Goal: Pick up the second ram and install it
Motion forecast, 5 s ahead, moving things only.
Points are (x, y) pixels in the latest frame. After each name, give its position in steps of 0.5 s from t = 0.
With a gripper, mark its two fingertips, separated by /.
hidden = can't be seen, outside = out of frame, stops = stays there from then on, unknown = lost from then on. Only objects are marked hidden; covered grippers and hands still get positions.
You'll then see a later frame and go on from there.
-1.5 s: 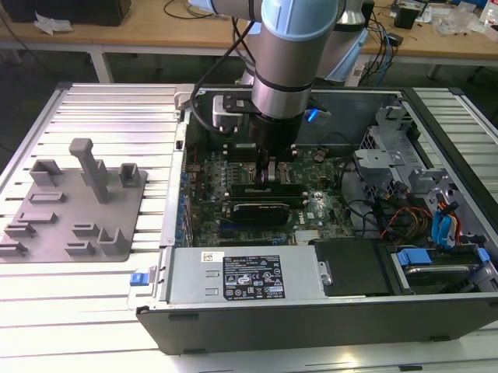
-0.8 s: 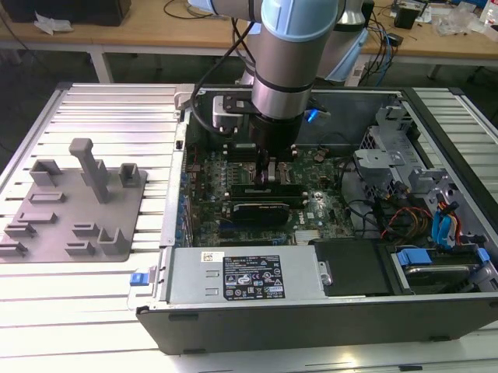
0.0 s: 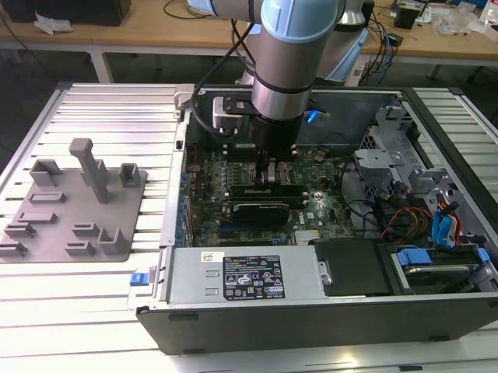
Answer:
gripper: (257, 198)/(257, 198) (257, 198)/(257, 198) (257, 198)/(257, 198) (257, 199)/(257, 199) (257, 200)/(257, 200) (256, 201)/(256, 201) (256, 202)/(256, 202) (256, 202)/(256, 202) (257, 196)/(257, 199) (258, 189)/(258, 192) (266, 189)/(266, 192)

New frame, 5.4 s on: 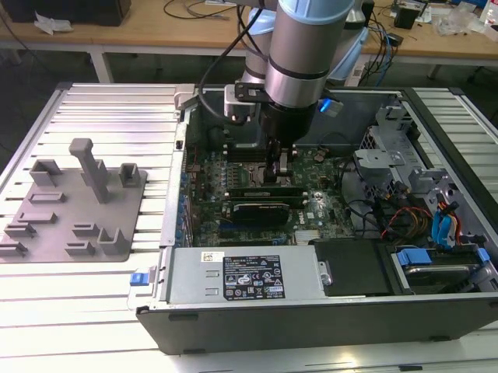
gripper: (266, 190)/(266, 190) (267, 190)/(267, 190) (267, 190)/(267, 190) (267, 190)/(267, 190) (270, 190)/(270, 190) (279, 190)/(279, 190) (283, 190)/(283, 190) (284, 190)/(284, 190) (289, 190)/(289, 190) (295, 190)/(295, 190) (296, 191)/(296, 191)

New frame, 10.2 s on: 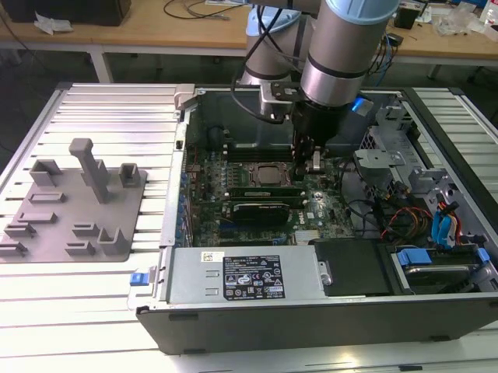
gripper: (295, 188)/(295, 188) (287, 189)/(287, 189) (280, 189)/(280, 189) (267, 189)/(267, 189) (256, 189)/(256, 189) (251, 189)/(251, 189) (249, 192)/(249, 192) (249, 195)/(249, 195) stops

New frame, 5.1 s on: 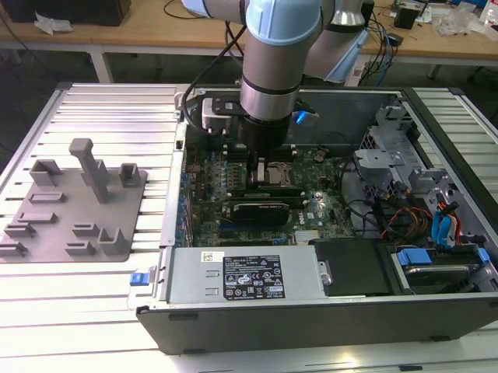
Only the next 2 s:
gripper: (248, 199)/(248, 199) (249, 196)/(249, 196) (249, 190)/(249, 190) (251, 190)/(251, 190) (263, 190)/(263, 190)

